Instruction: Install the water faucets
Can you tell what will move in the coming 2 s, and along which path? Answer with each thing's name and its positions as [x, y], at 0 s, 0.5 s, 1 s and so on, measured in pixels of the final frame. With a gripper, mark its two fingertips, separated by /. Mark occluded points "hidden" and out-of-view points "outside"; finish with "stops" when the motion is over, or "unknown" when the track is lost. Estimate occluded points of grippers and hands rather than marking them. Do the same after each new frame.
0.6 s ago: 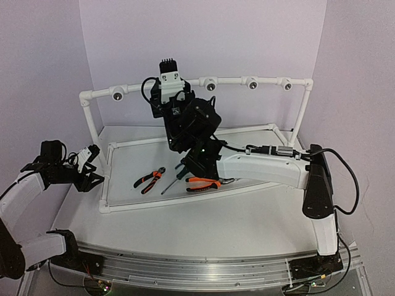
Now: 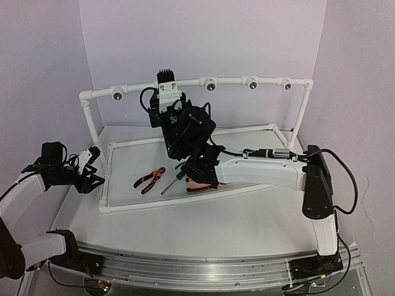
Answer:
robot's right gripper: [156, 90]/[170, 88] [157, 90]/[167, 89] [156, 90]/[166, 89] [157, 103]/[181, 97] [249, 114]/[271, 113]

